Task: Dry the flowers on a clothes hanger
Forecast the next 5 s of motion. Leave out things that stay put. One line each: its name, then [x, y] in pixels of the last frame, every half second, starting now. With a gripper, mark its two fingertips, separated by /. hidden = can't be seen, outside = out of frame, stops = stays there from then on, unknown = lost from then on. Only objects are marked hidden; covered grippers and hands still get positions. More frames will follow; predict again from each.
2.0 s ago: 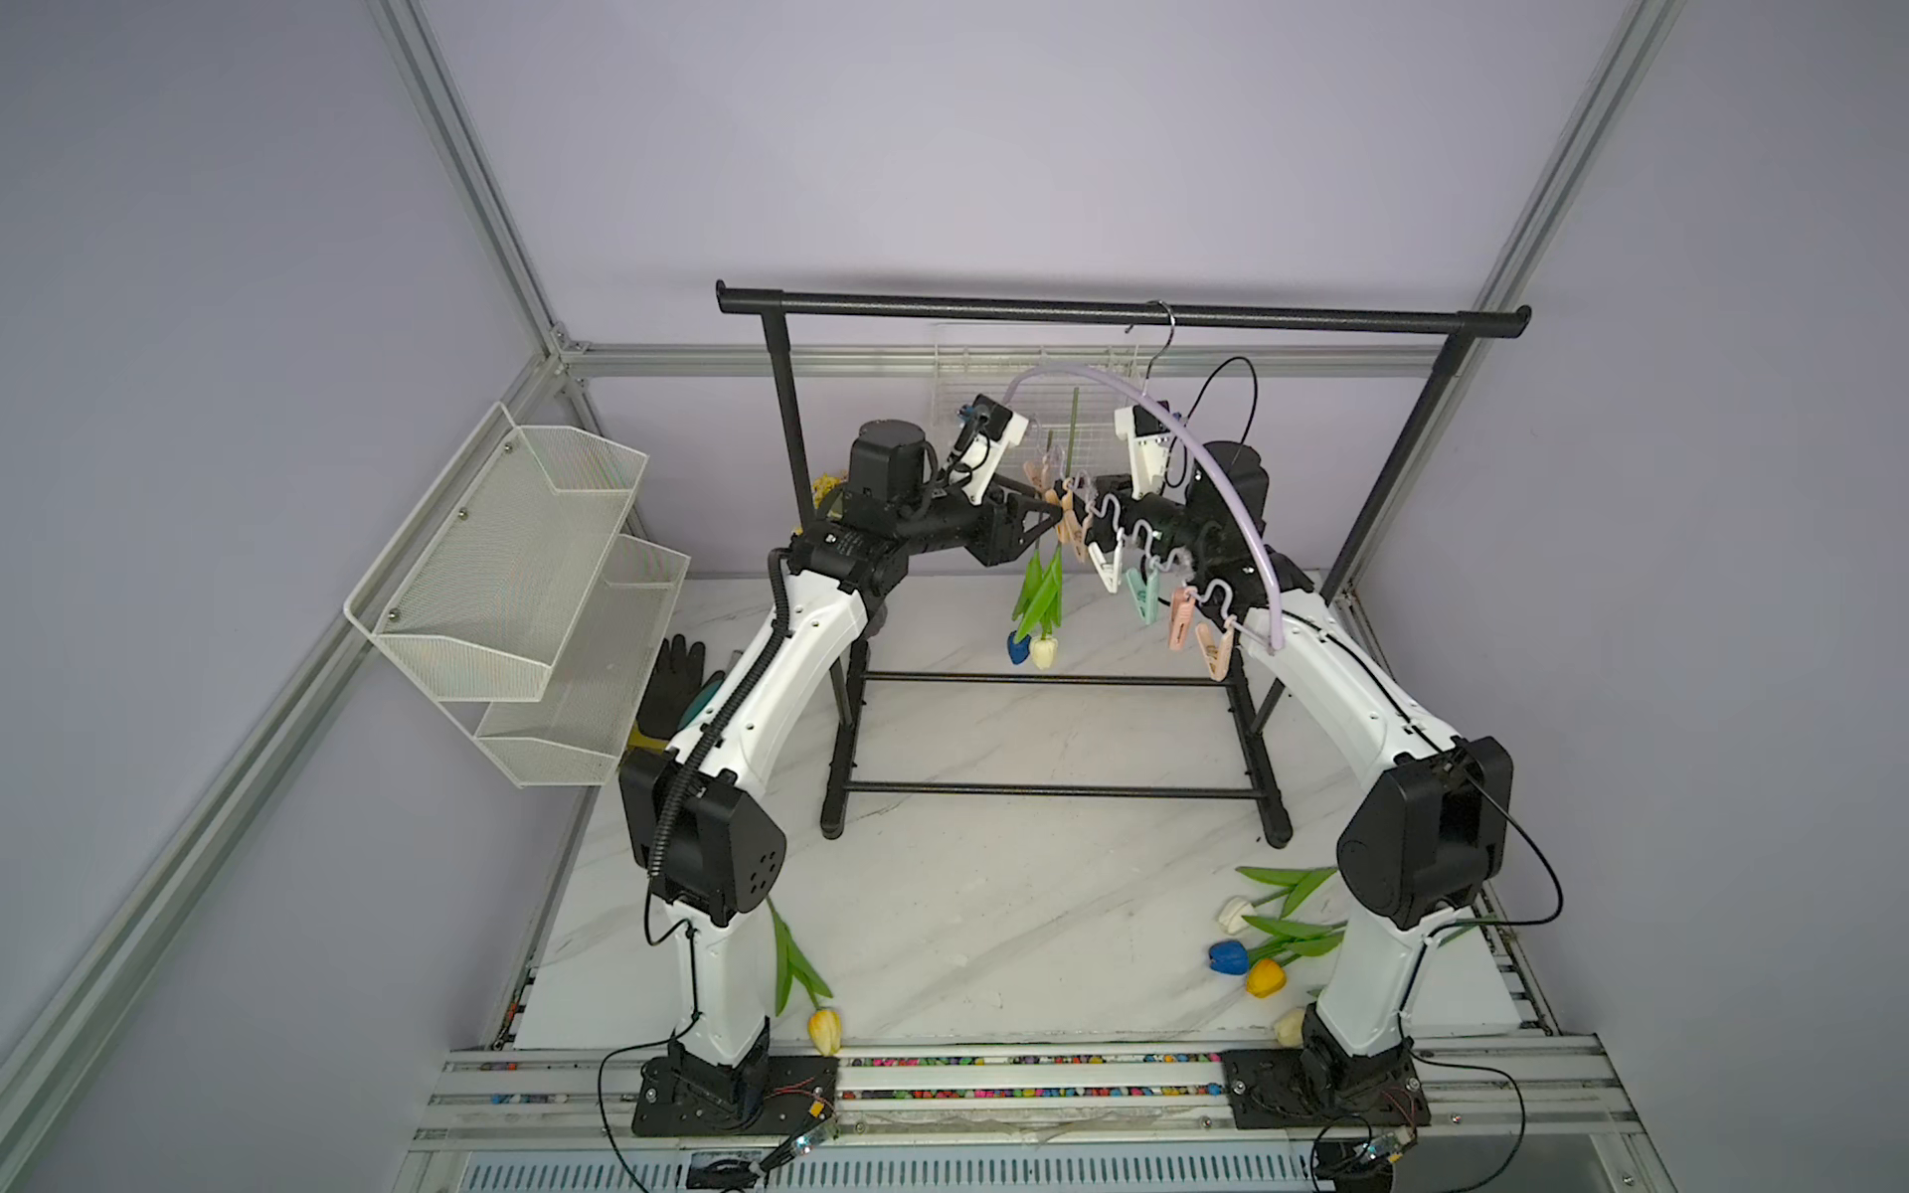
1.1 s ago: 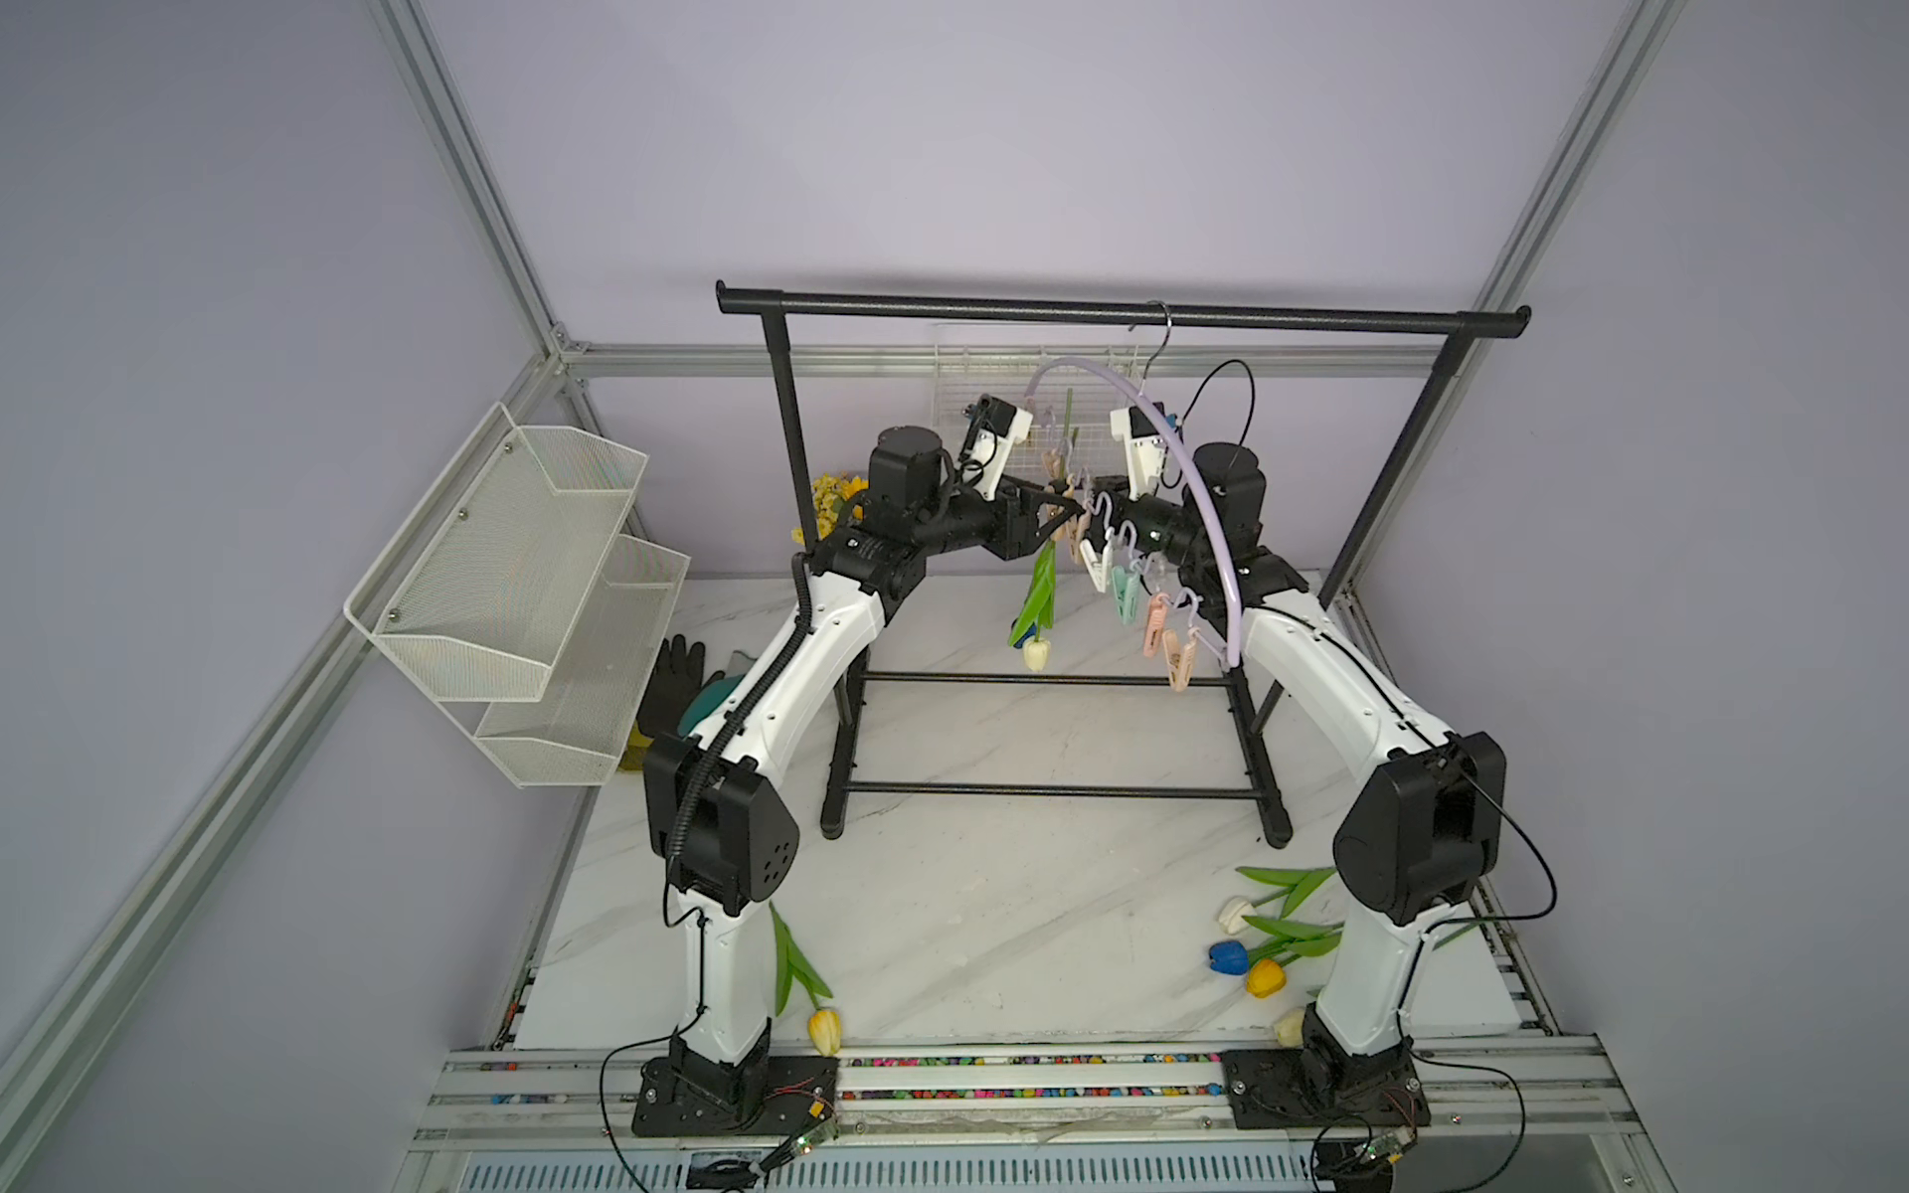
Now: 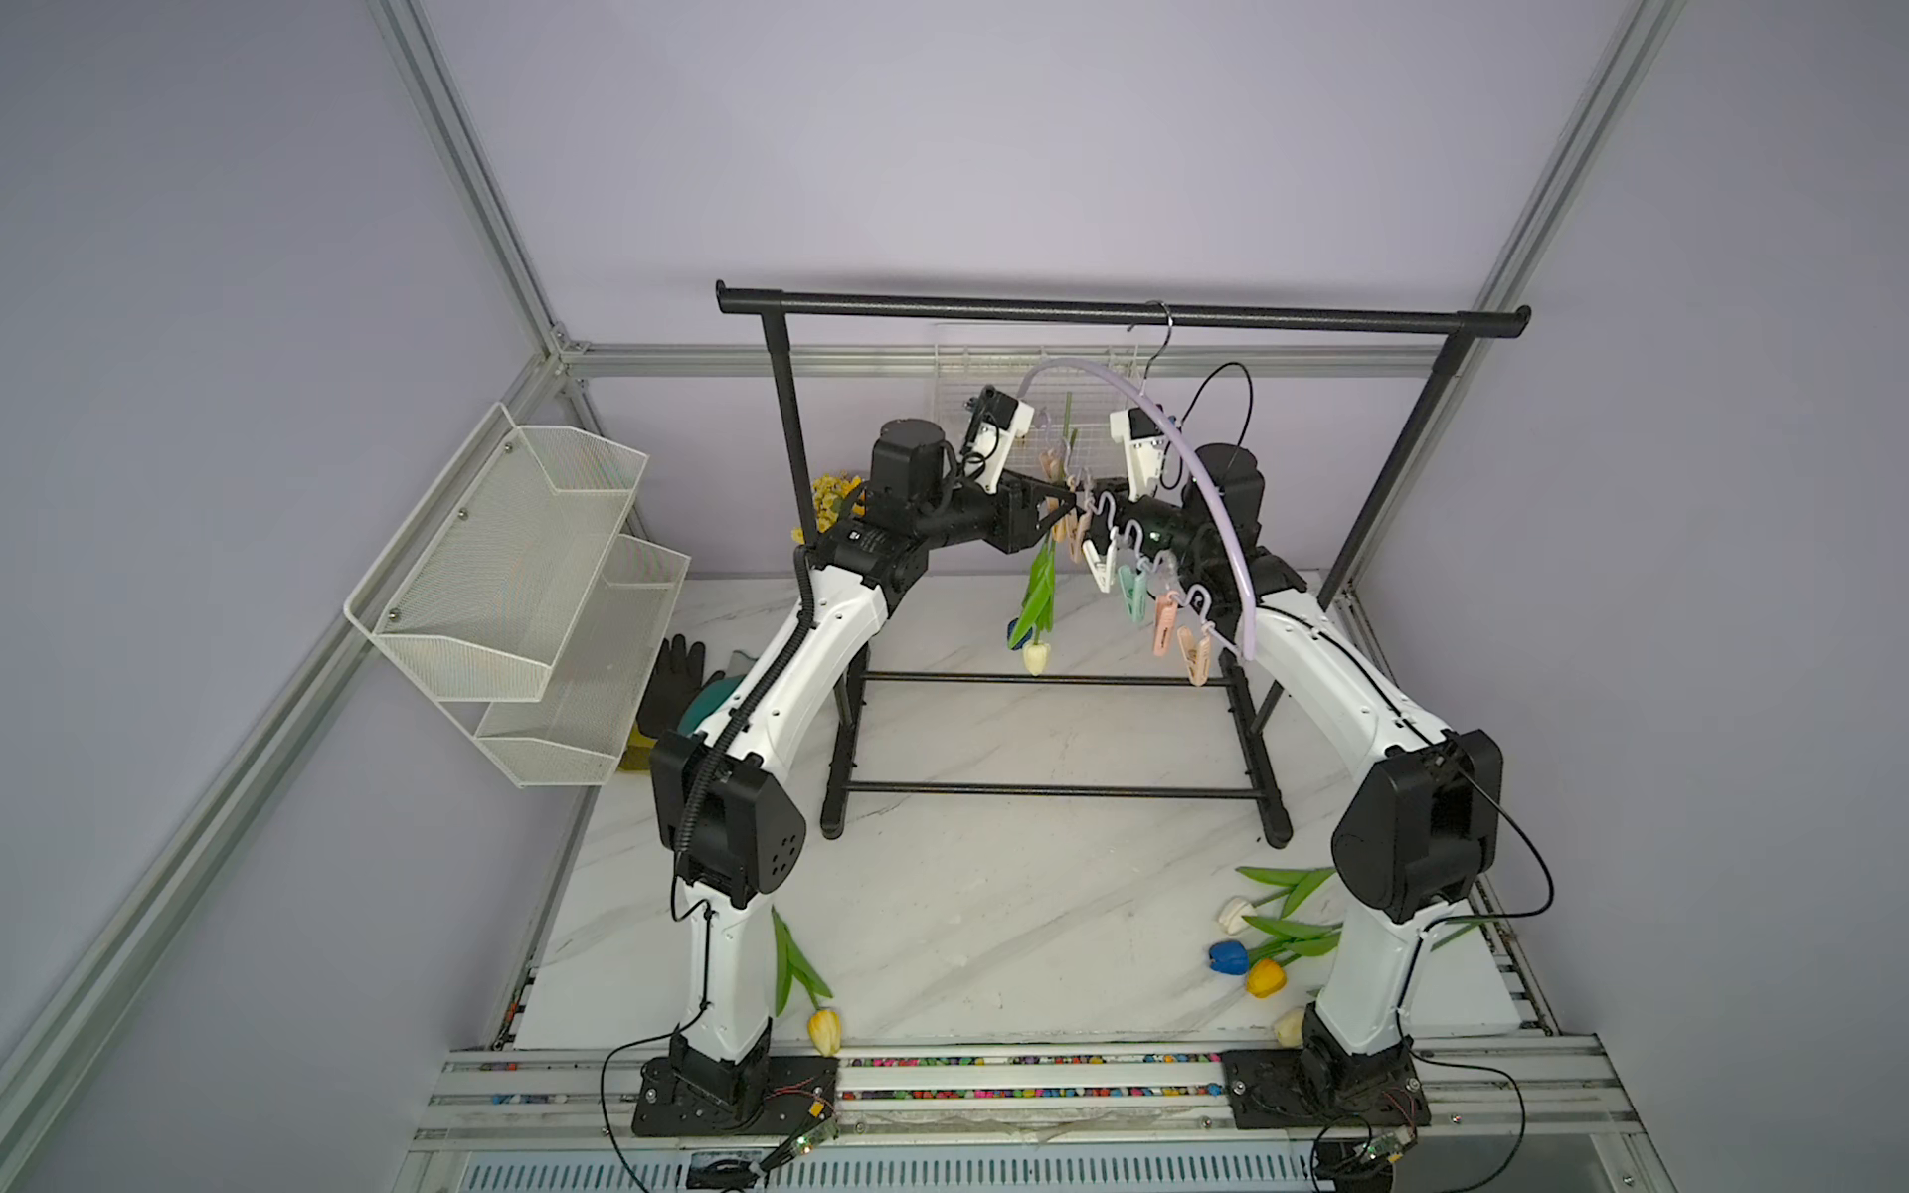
white tulip: [1053, 573] [1047, 573] [1059, 594] [1047, 644] [1020, 653] [1017, 656] [1017, 652] [1019, 650] [1024, 648] [1038, 633] [1068, 598]
right gripper: [1065, 504]/[1068, 495] [1062, 507]/[1065, 498] [1086, 522]/[1089, 513] [1074, 573]/[1077, 564] [1050, 573]/[1053, 564] [1047, 573]/[1050, 564] [1045, 569]/[1048, 560] [1046, 567]/[1049, 558] [1045, 565]/[1050, 556] [1049, 570]/[1057, 561] [1063, 587]/[1075, 576]

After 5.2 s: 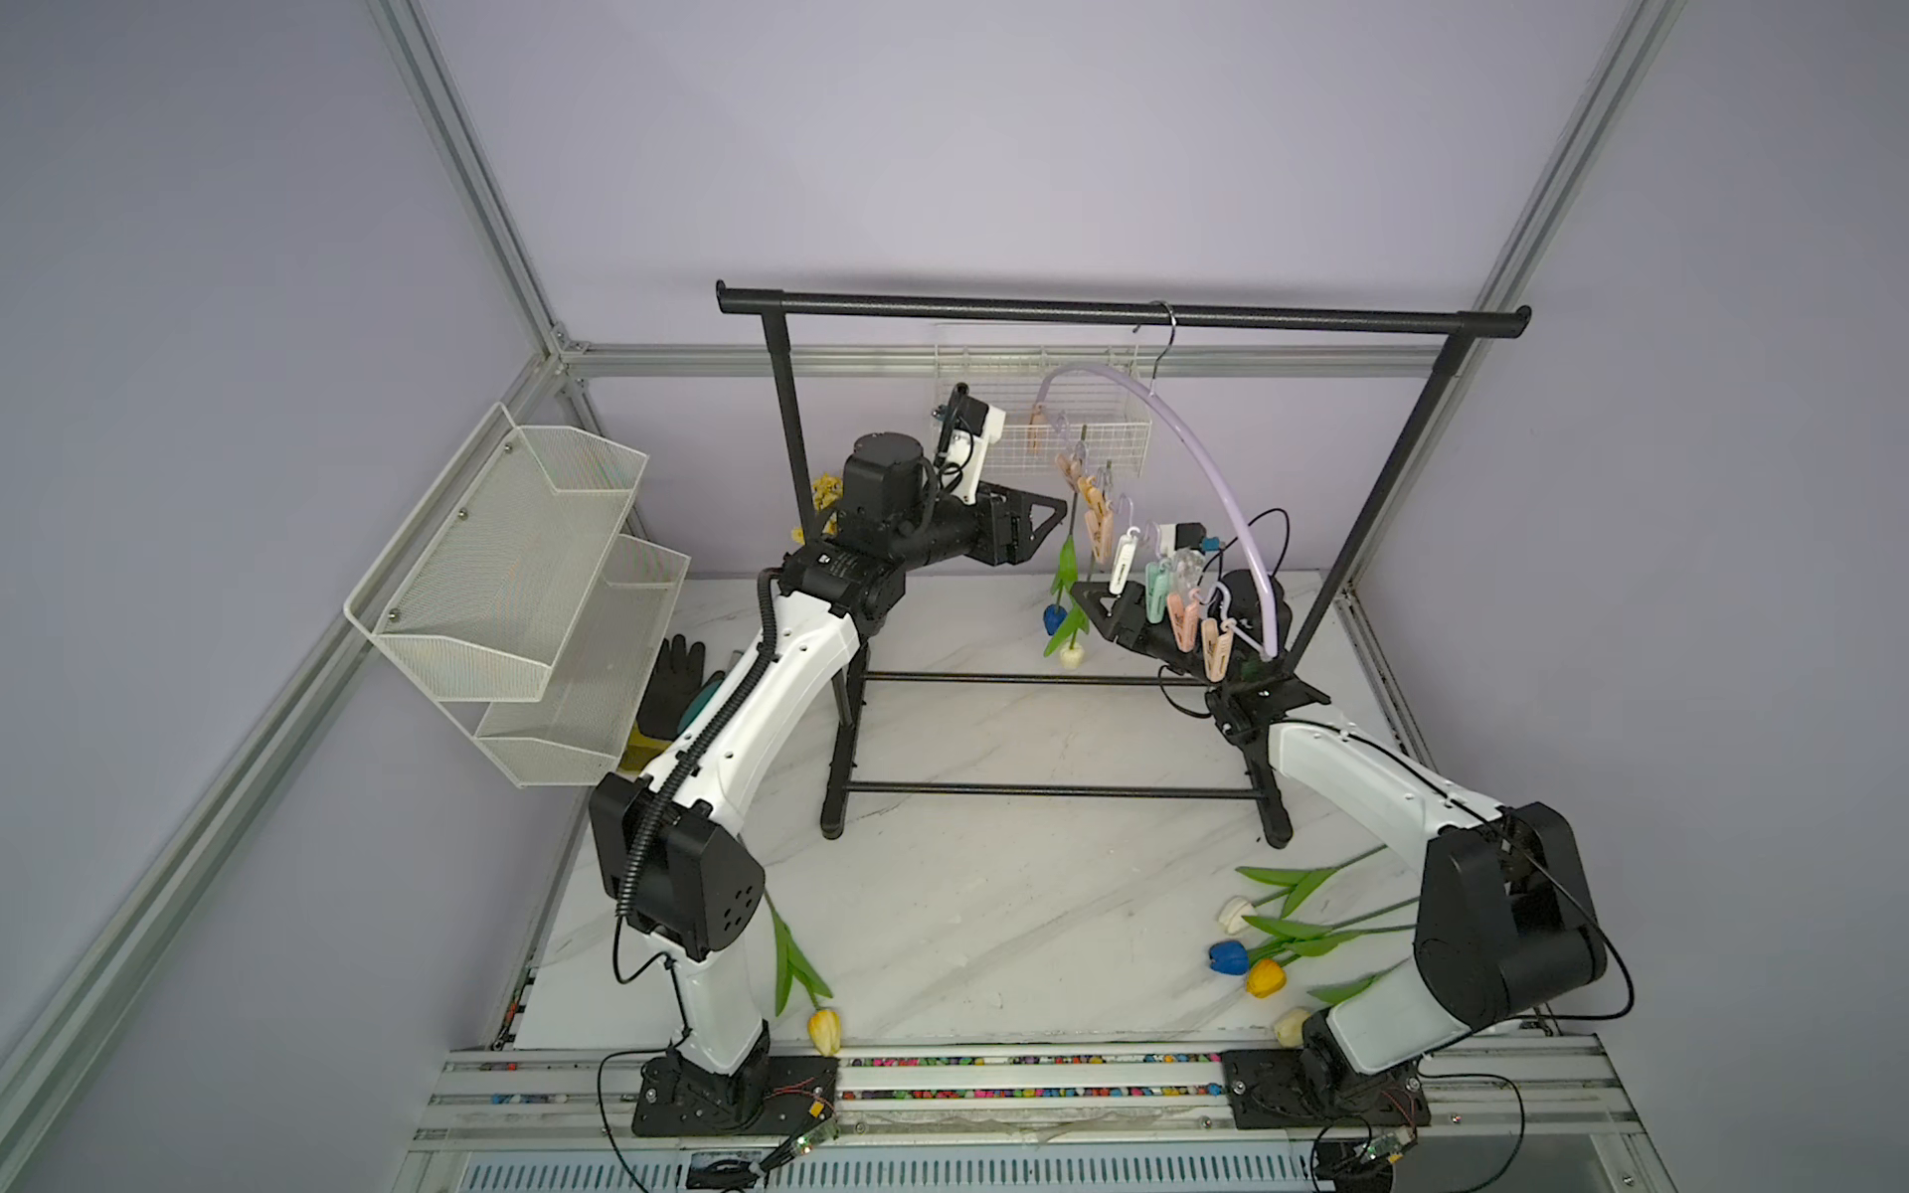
purple clip hanger: [1166, 504] [1157, 508] [1149, 511] [1141, 513] stops
blue tulip: [1068, 555] [1071, 560] [1081, 561] [1093, 558] stops
yellow tulip: [793, 957] [793, 957] [793, 957] [793, 957] [793, 957] [796, 938] [802, 888] [830, 849] [928, 810] [1001, 777] [1029, 765]
left gripper: [1068, 510]/[1059, 498] [996, 657]/[987, 640] [917, 788]/[904, 771] [819, 887]/[799, 872] [749, 946]/[734, 929] [752, 919]/[741, 908] [768, 860]/[758, 850] [816, 812]/[808, 803] [930, 761]/[924, 753] [1013, 722]/[1009, 713] [1044, 710]/[1041, 701]
right gripper: [1068, 594]/[1083, 582] [1075, 653]/[1090, 641] [1078, 699]/[1093, 687] [1073, 712]/[1088, 700] [1070, 710]/[1085, 698] [1068, 709]/[1082, 697] [1068, 708]/[1080, 696] [1064, 697]/[1077, 685] [1064, 686]/[1077, 675] stops

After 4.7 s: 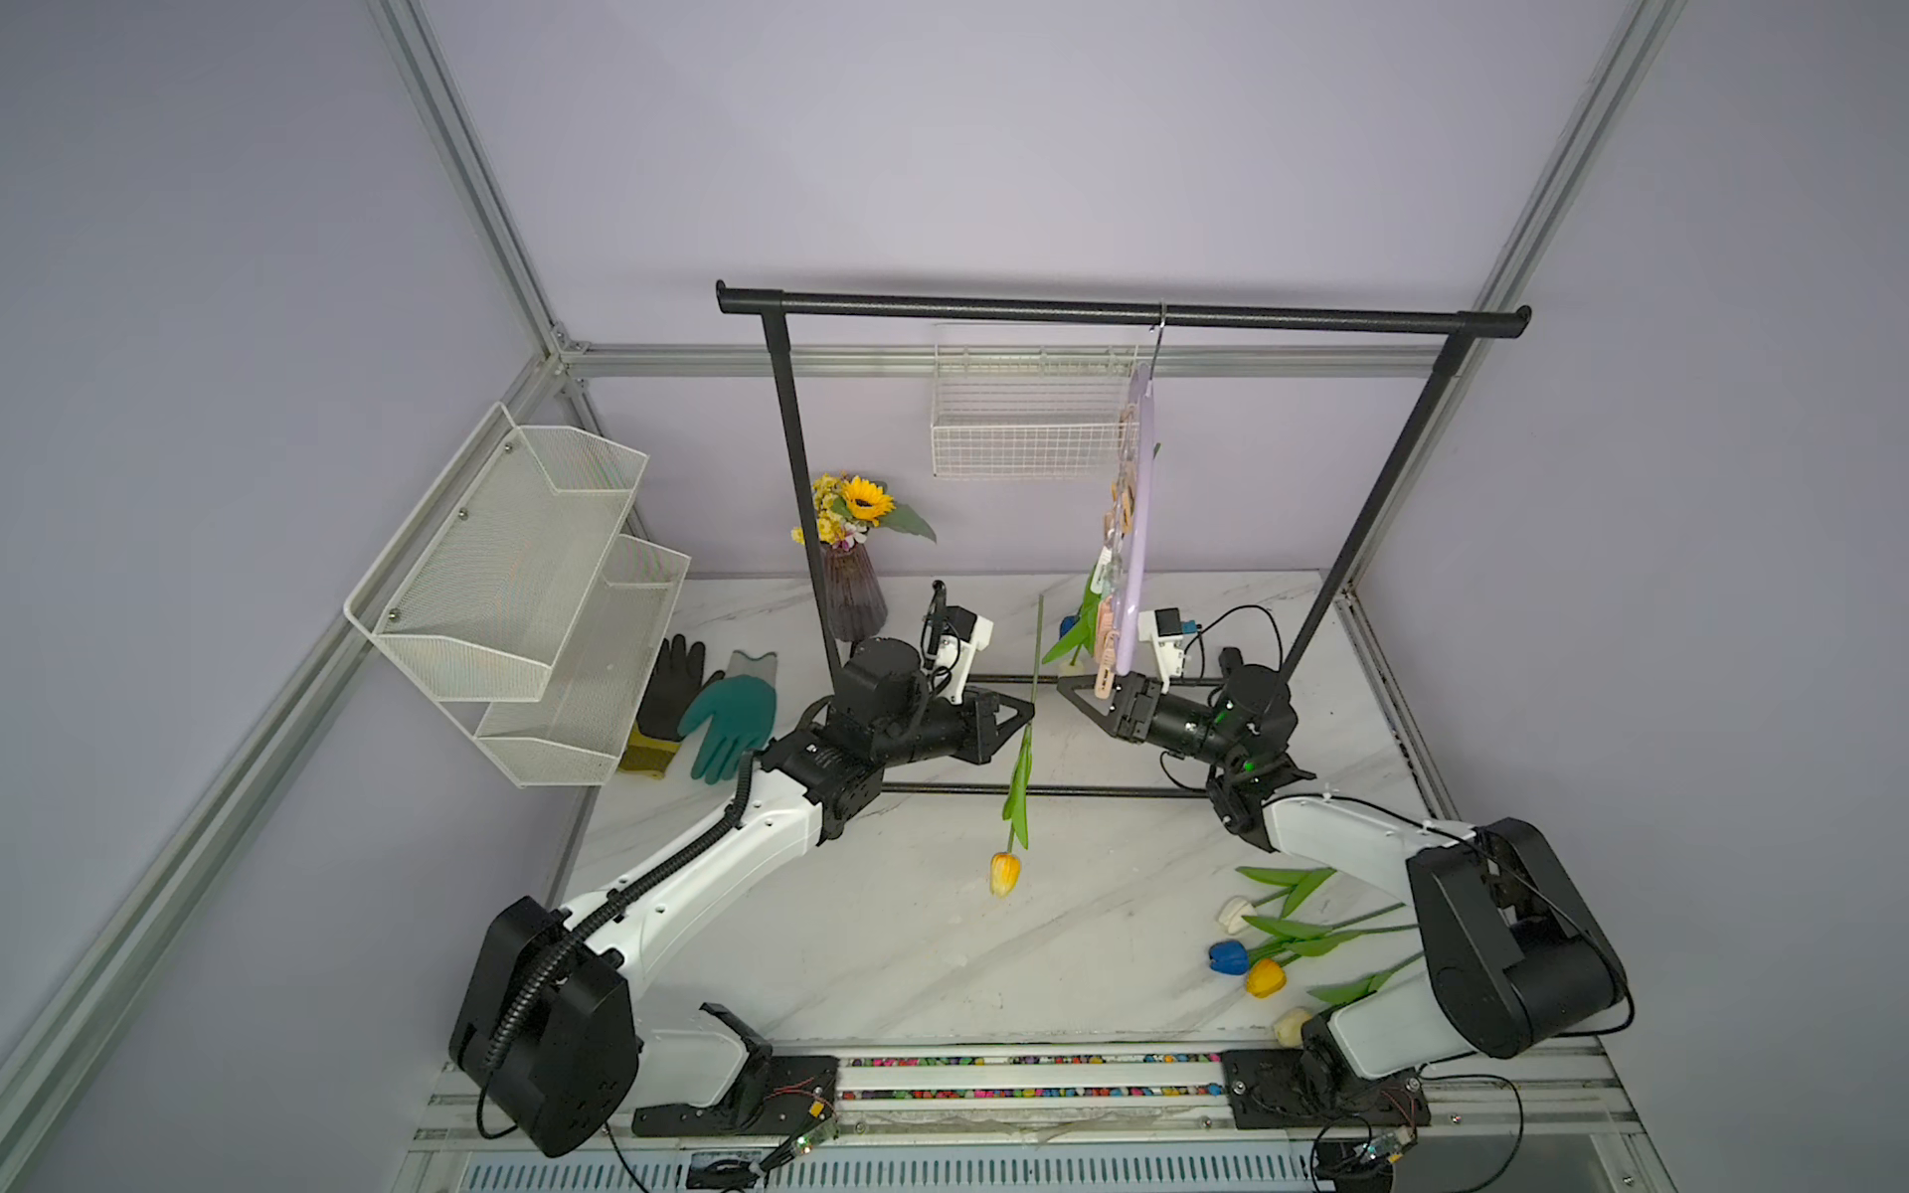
blue tulip: [1098, 558] [1102, 553] [1098, 556] [1099, 554] [1098, 555] [1096, 556] [1098, 557] [1059, 555] [1035, 574] stops
white tulip: [1098, 588] [1102, 580] [1098, 584] [1099, 583] [1098, 586] [1096, 589] [1098, 588] [1057, 578] stops
yellow tulip: [1020, 767] [1034, 764] [1040, 762] [1076, 752] [1119, 680] [1144, 598] [1116, 586] [1079, 585] [1058, 589] stops
left gripper: [1035, 713]/[1032, 704] [1049, 708]/[1046, 699] [1061, 707]/[1054, 694] [1050, 659]/[1039, 649] [1055, 597]/[1043, 586] [1071, 549]/[1059, 537] [1081, 543]/[1069, 534] [1078, 548]/[1066, 539] [1071, 536]/[1061, 525] [1086, 538]/[1079, 528] [1090, 536]/[1084, 527]
right gripper: [1056, 689]/[1068, 677] [1047, 687]/[1061, 675] [1048, 688]/[1057, 680] [1083, 697]/[1089, 689] [1126, 640]/[1132, 629] [1153, 564]/[1159, 553] [1127, 540]/[1133, 529] [1095, 527]/[1099, 518] [1072, 527]/[1075, 518] stops

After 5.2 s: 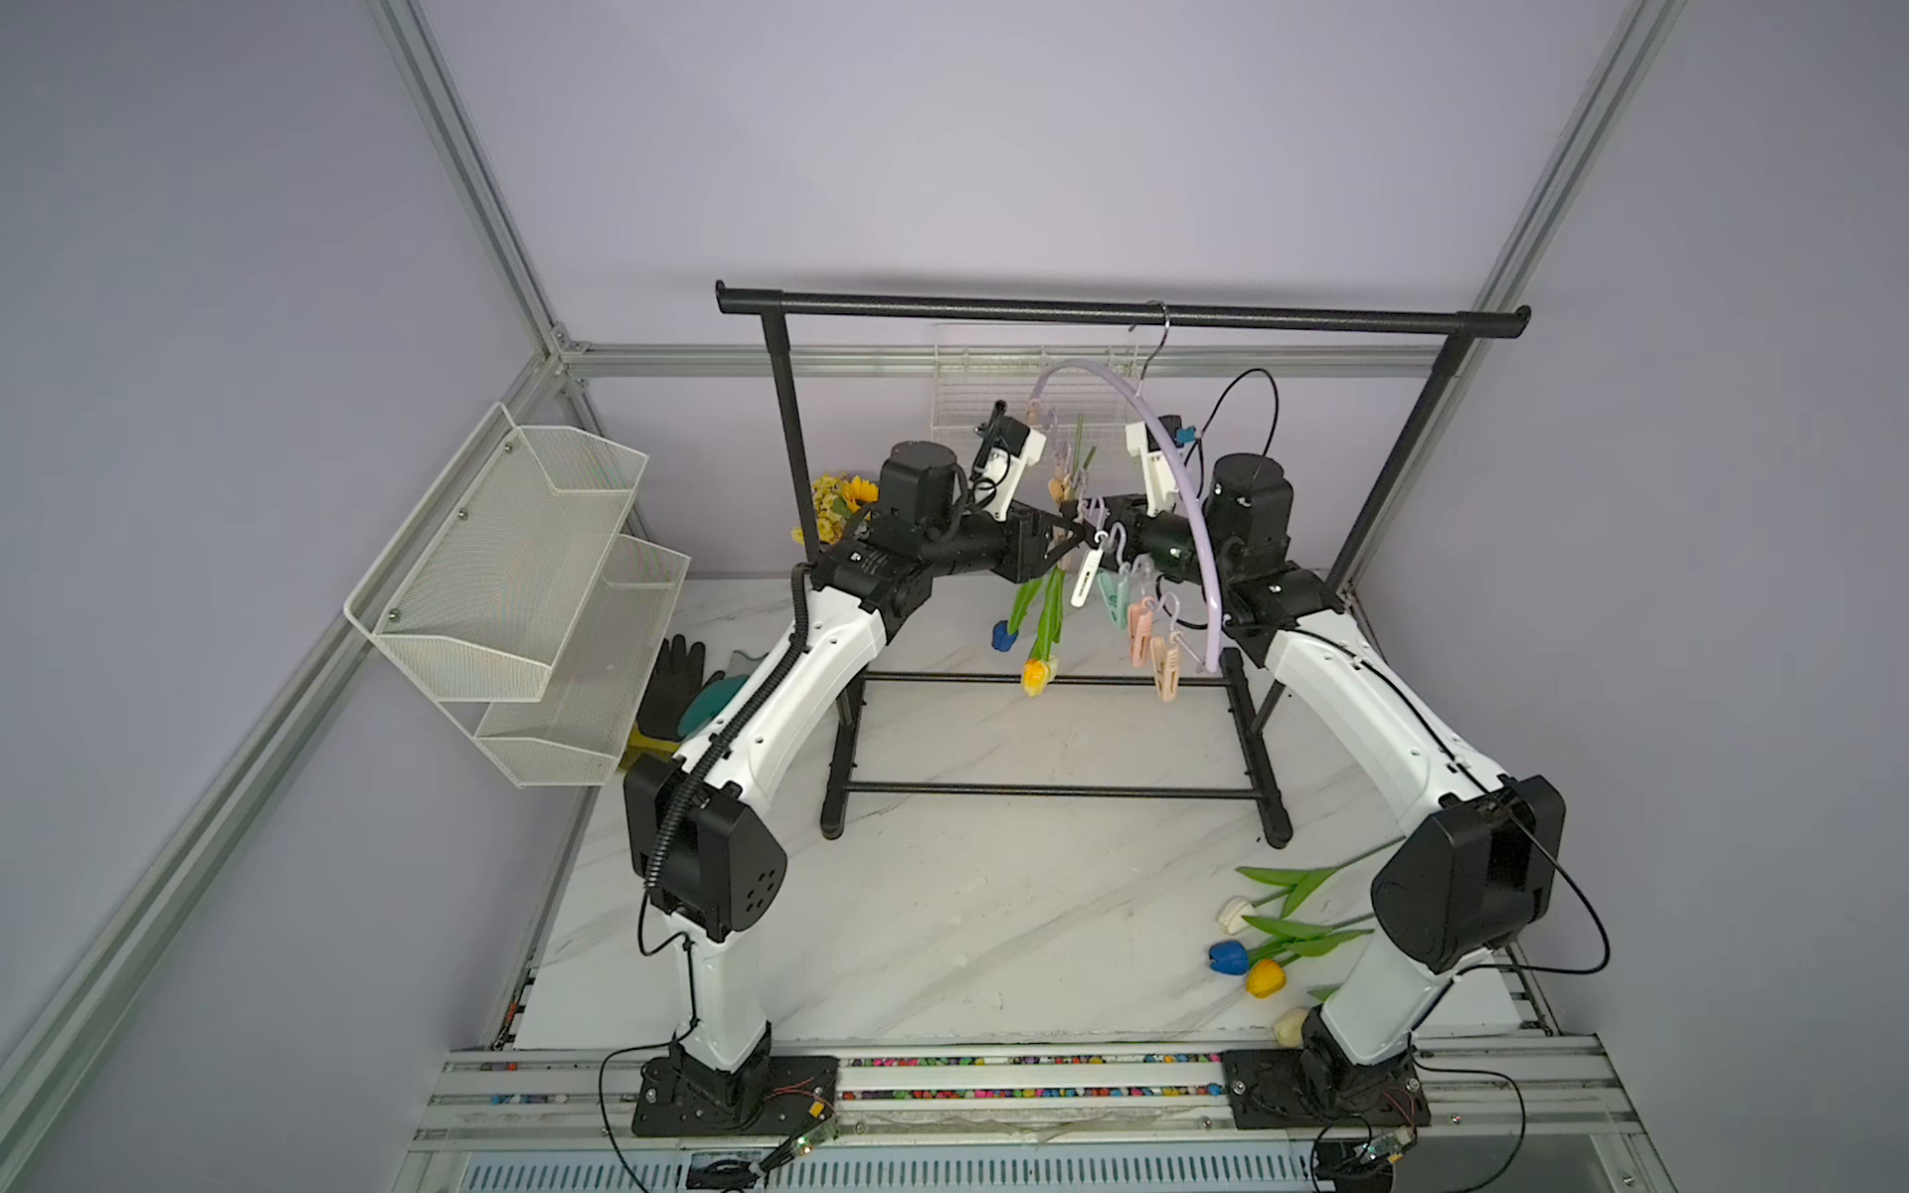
yellow tulip: [1053, 594] [1068, 596] [1092, 635] [1065, 668] [1051, 674] [1041, 682] [1038, 675] [1038, 668] [1038, 668] [1038, 668] [1047, 642]
right gripper: [1071, 525]/[1074, 516] [1086, 528]/[1089, 519] [1118, 579]/[1122, 570] [1089, 599]/[1092, 591] [1075, 594]/[1078, 585] stops

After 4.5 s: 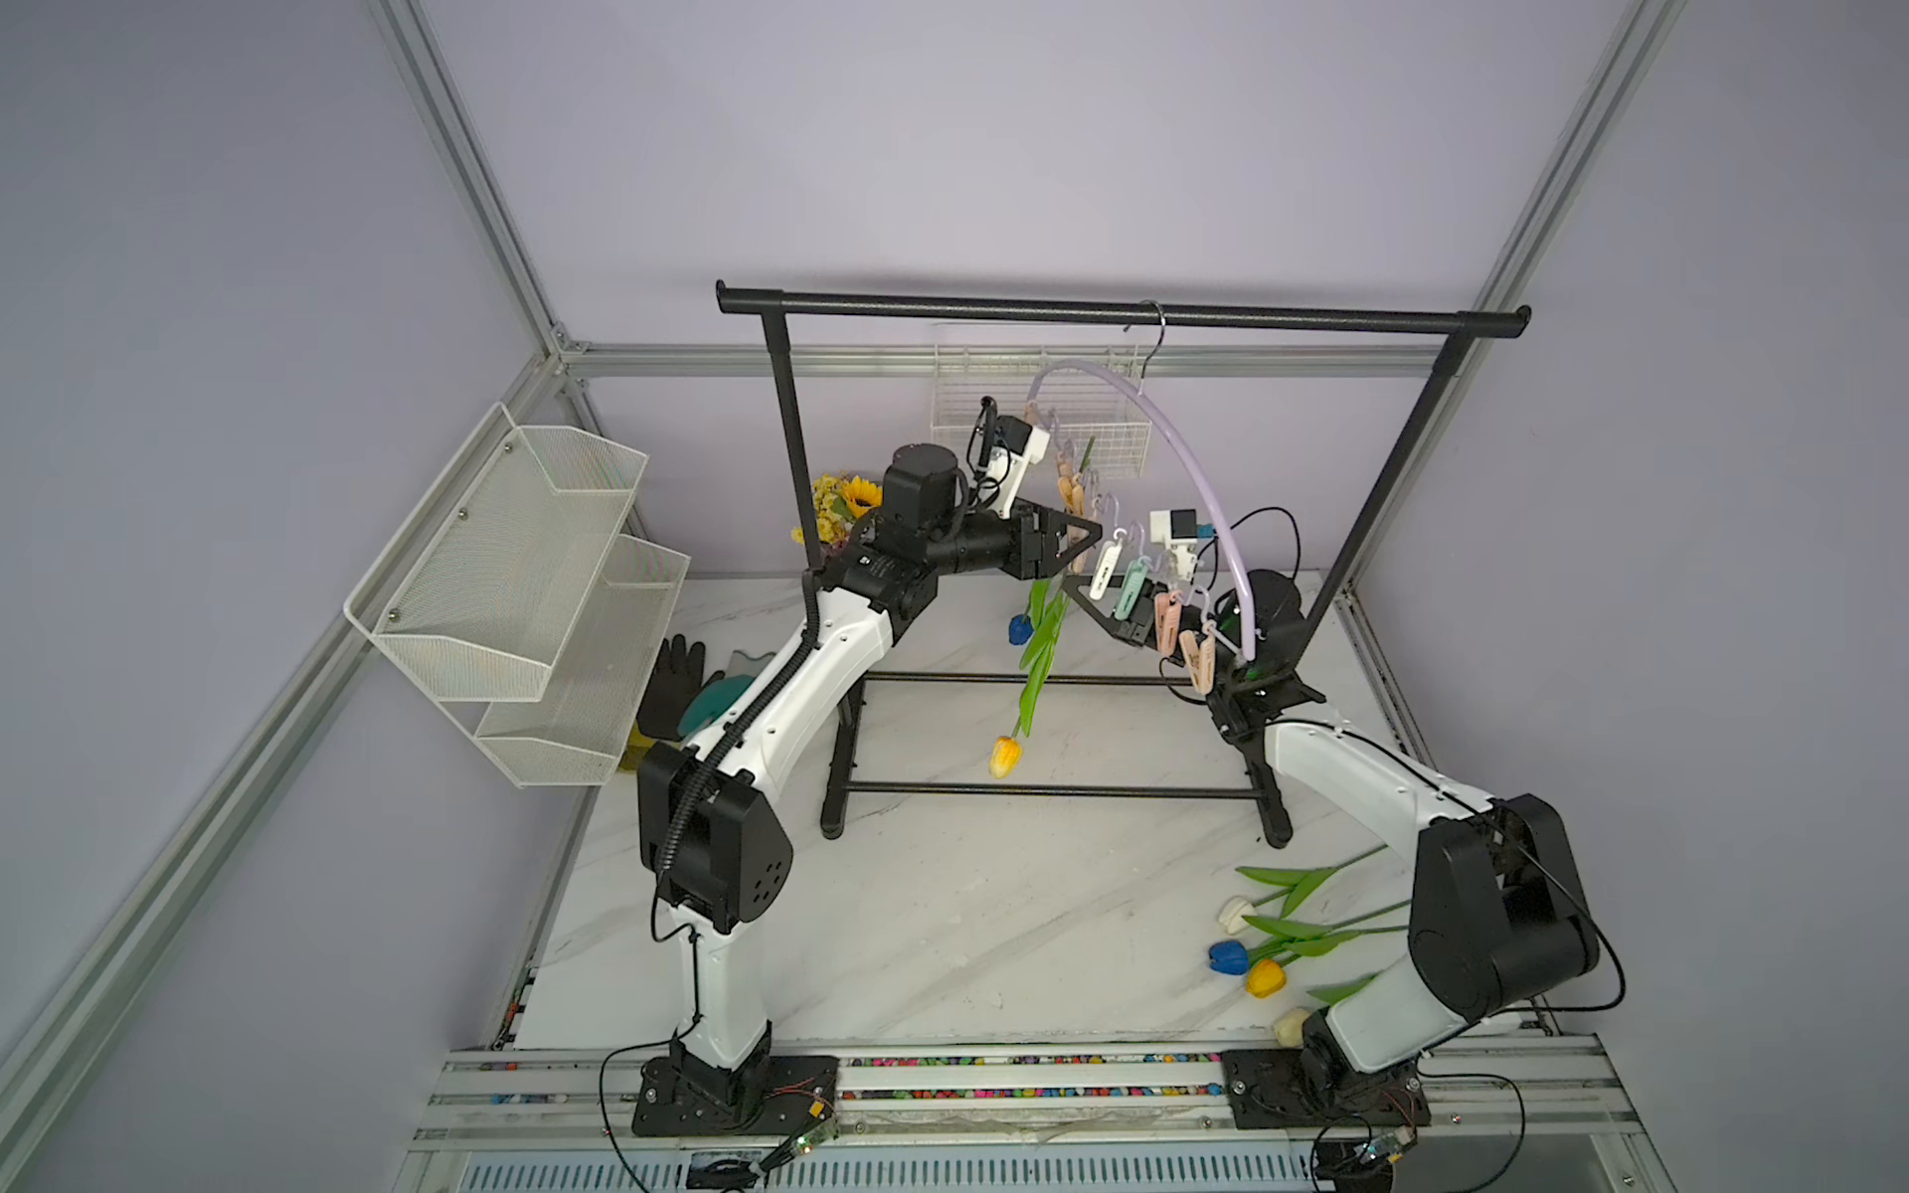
blue tulip: [1047, 561] [1051, 563] [1062, 561] [1078, 557] stops
yellow tulip: [1038, 668] [1047, 642] [1064, 619] [1085, 605] stops
white tulip: [1301, 883] [1301, 883] [1301, 883] [1301, 883] [1301, 883] [1301, 883] [1301, 883] [1301, 883] [1301, 883] [1297, 873] [1307, 838]
left gripper: [1104, 534]/[1095, 522] [1102, 532]/[1093, 520] [1094, 526]/[1084, 514] [1074, 524]/[1063, 512] [1040, 566]/[1031, 553] [991, 661]/[982, 646] [979, 694]/[970, 679] stops
right gripper: [1062, 585]/[1068, 576] [1066, 588]/[1075, 577] [1075, 599]/[1088, 588] [1107, 640]/[1122, 627] [1165, 709]/[1178, 694] [1206, 759]/[1223, 744] [1283, 843]/[1301, 829] [1346, 907]/[1368, 888] [1353, 898]/[1370, 881] [1353, 878]/[1363, 866] [1333, 826]/[1342, 817]

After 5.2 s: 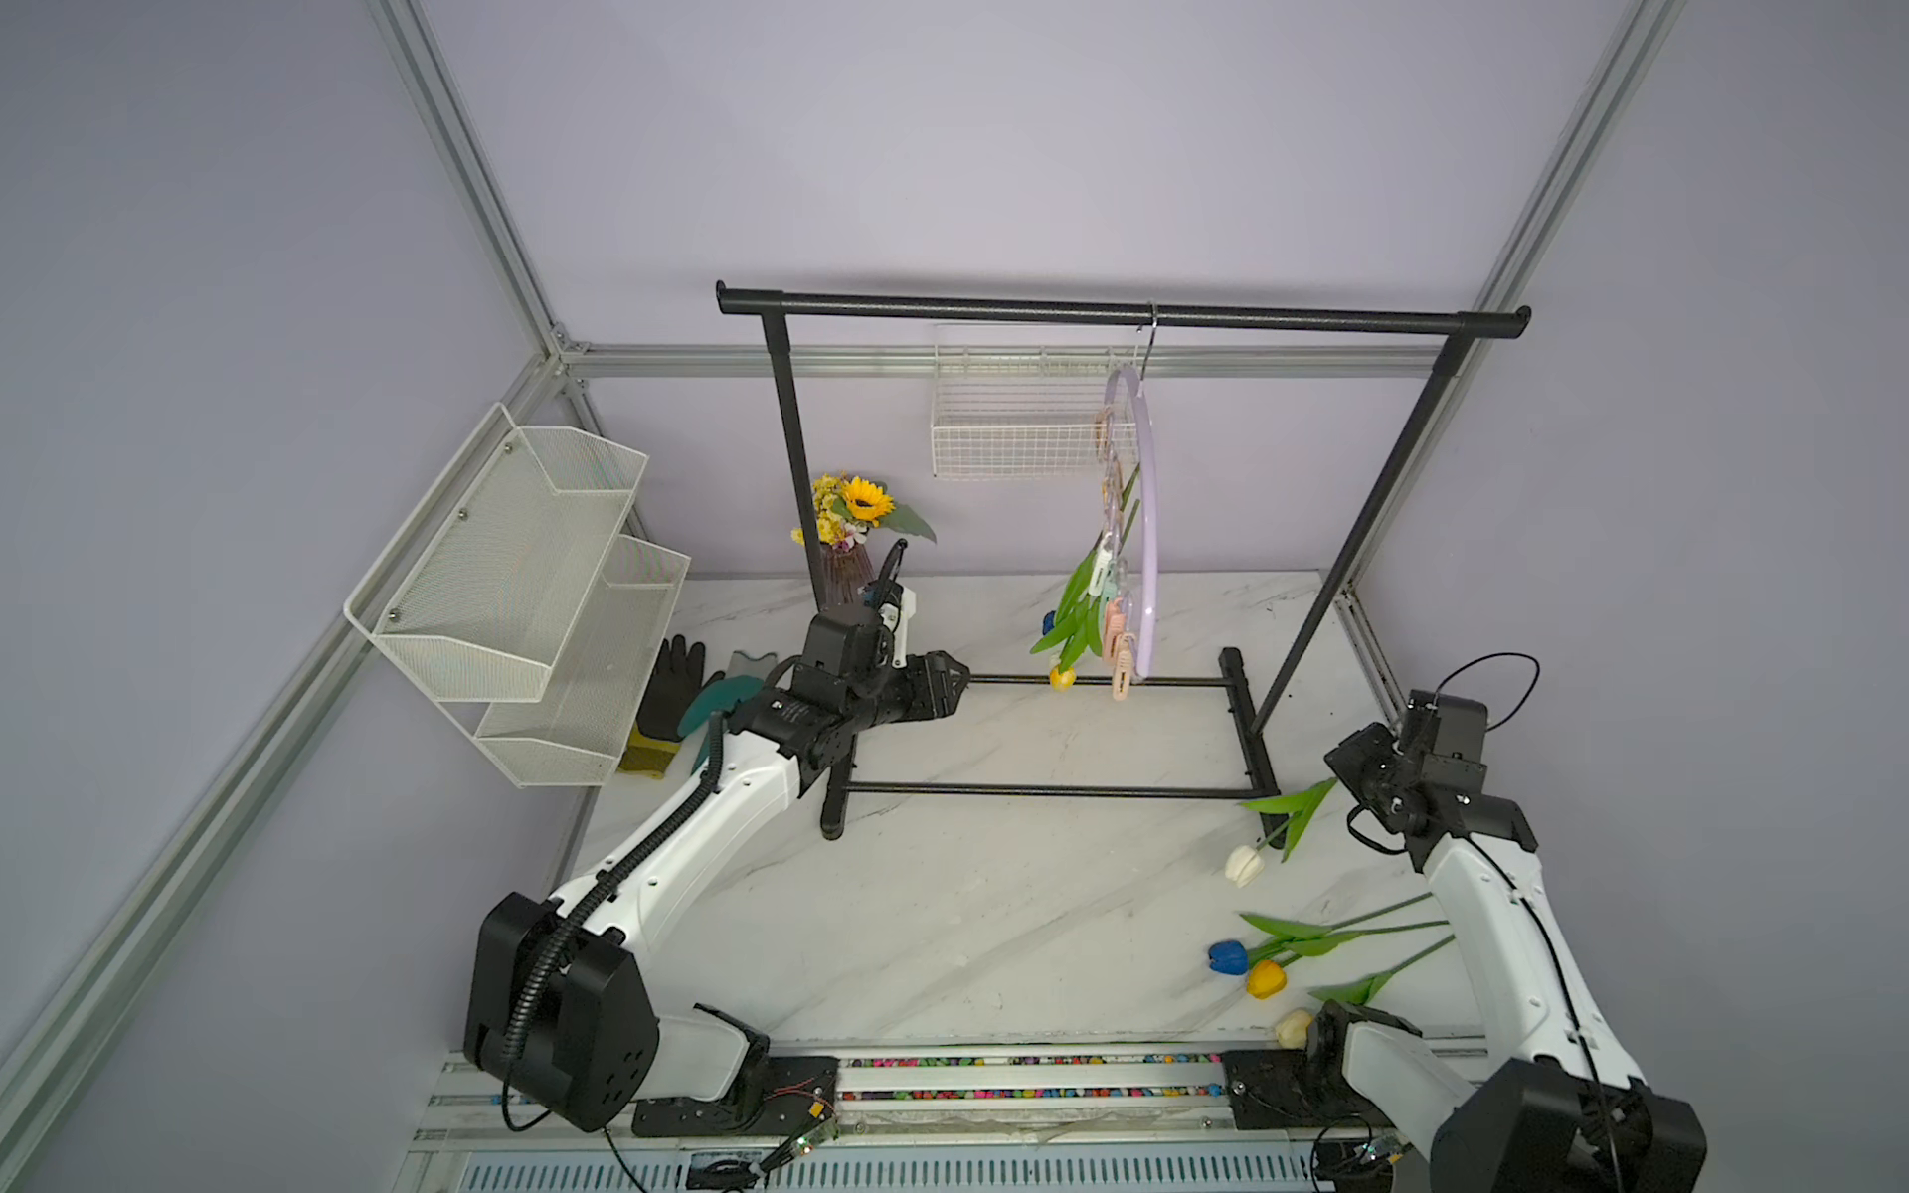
blue tulip: [1089, 558] [1091, 558] [1090, 558] [1089, 558] [1085, 557] [1074, 555] [1074, 552] [1061, 550] [1040, 549] [1030, 550] [1024, 551]
white tulip: [1089, 585] [1091, 585] [1090, 585] [1089, 585] [1085, 584] [1074, 581] [1077, 576] [1068, 577] [1051, 576] stops
white tulip: [1309, 802] [1291, 715] [1240, 666] [1184, 623] [1133, 604] [1109, 599] [1095, 591] stops
left gripper: [972, 677]/[960, 665] [967, 624]/[947, 615] [1008, 605]/[986, 586] [1056, 591]/[1032, 561] [1069, 576]/[1050, 548] [1071, 578]/[1051, 545] [1080, 567]/[1062, 534] [1085, 565]/[1066, 536] [1093, 561]/[1072, 537] stops
right gripper: [1327, 764]/[1336, 755] [1317, 648]/[1323, 641] [1254, 606]/[1260, 600] [1184, 576]/[1190, 570] [1132, 554]/[1138, 545] [1106, 551]/[1112, 542] [1098, 543]/[1104, 534] [1092, 548]/[1098, 539] stops

